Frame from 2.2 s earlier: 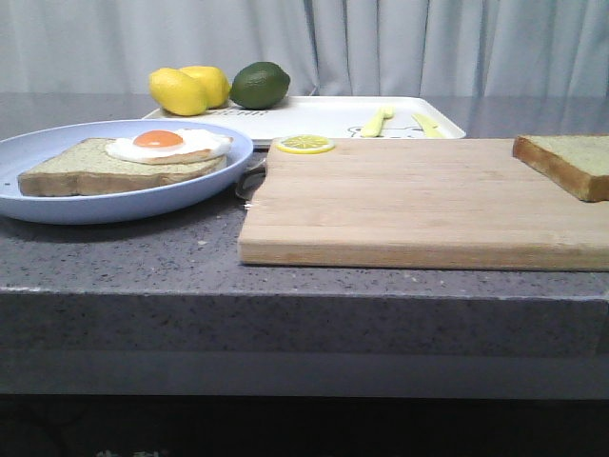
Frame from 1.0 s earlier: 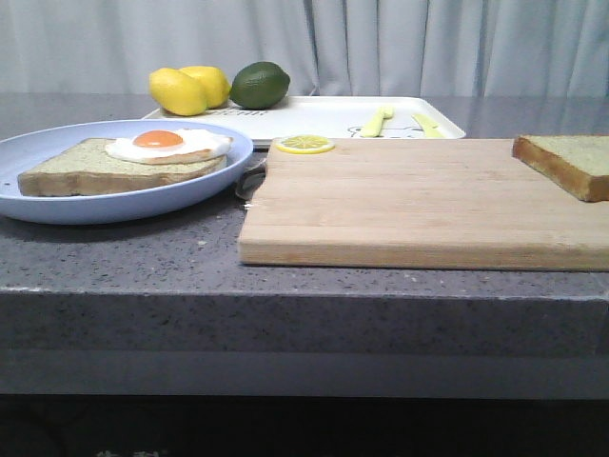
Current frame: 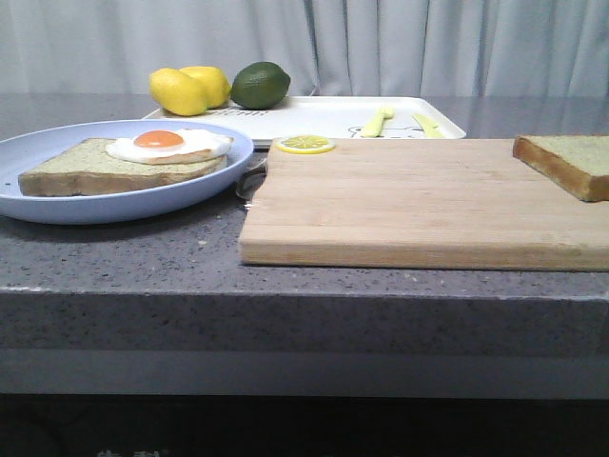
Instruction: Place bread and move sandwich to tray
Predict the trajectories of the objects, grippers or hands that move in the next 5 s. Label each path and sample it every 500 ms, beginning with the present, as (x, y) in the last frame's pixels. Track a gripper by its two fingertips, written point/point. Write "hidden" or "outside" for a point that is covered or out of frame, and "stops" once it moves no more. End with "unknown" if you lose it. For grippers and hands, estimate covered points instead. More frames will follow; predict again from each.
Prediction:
plain bread slice: (582, 165) (582, 165) (582, 165) (582, 165) (582, 165) (583, 164) (577, 144) (539, 52) (309, 6) (136, 65) (120, 120)
right gripper: outside outside outside outside outside outside outside outside outside (182, 66)/(205, 81) (186, 71)/(213, 98)

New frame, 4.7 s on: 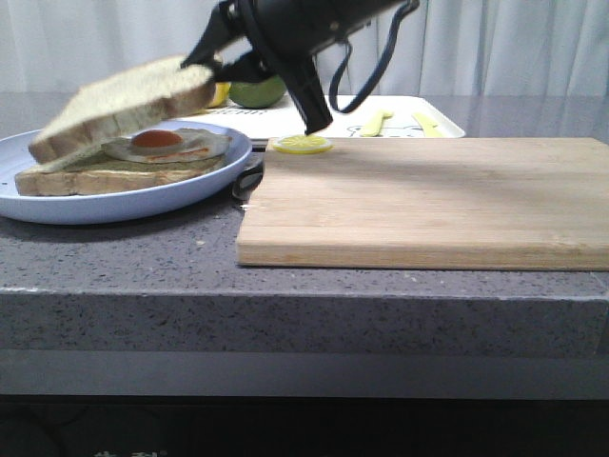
plain bread slice: (124, 109) (117, 127) (112, 139) (112, 139) (112, 139) (112, 139) (112, 139) (112, 139) (112, 139) (112, 139) (103, 113)
light blue plate: (108, 172) (108, 172) (108, 172) (108, 172) (108, 172) (108, 172) (108, 172) (108, 172) (108, 172) (108, 172) (101, 149)
bread slice with fried egg: (125, 165) (125, 165) (125, 165) (125, 165) (125, 165) (125, 165) (125, 165) (125, 165) (125, 165) (125, 165) (115, 141)
right gripper: (182, 66)/(205, 81) (188, 74)/(218, 110) (236, 48)/(270, 88) outside outside outside outside outside outside outside outside

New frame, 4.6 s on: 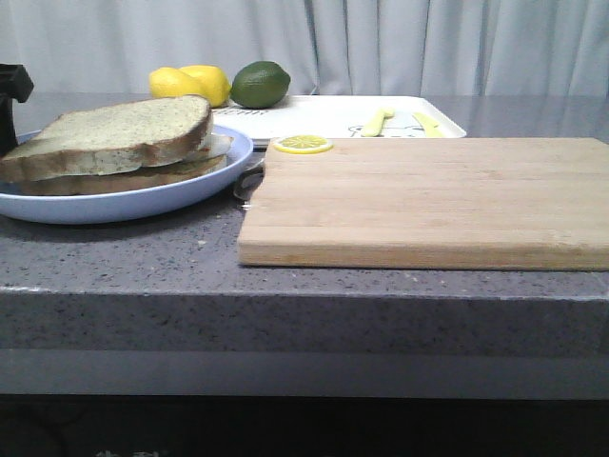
plain bread slice: (112, 139) (101, 107) (90, 76) (153, 44) (224, 55) (260, 80) (268, 87) stops
light blue plate: (108, 172) (100, 143) (91, 115) (152, 78) (220, 82) (258, 106) (266, 113) stops
bread slice with fried egg: (125, 165) (113, 136) (102, 108) (162, 72) (231, 78) (266, 101) (274, 107) stops
left gripper: (15, 162)/(0, 183) outside outside (112, 48)/(95, 55) (146, 71)/(130, 78) (189, 100)/(174, 104) (202, 94)/(181, 107) (190, 71)/(176, 80) outside outside outside

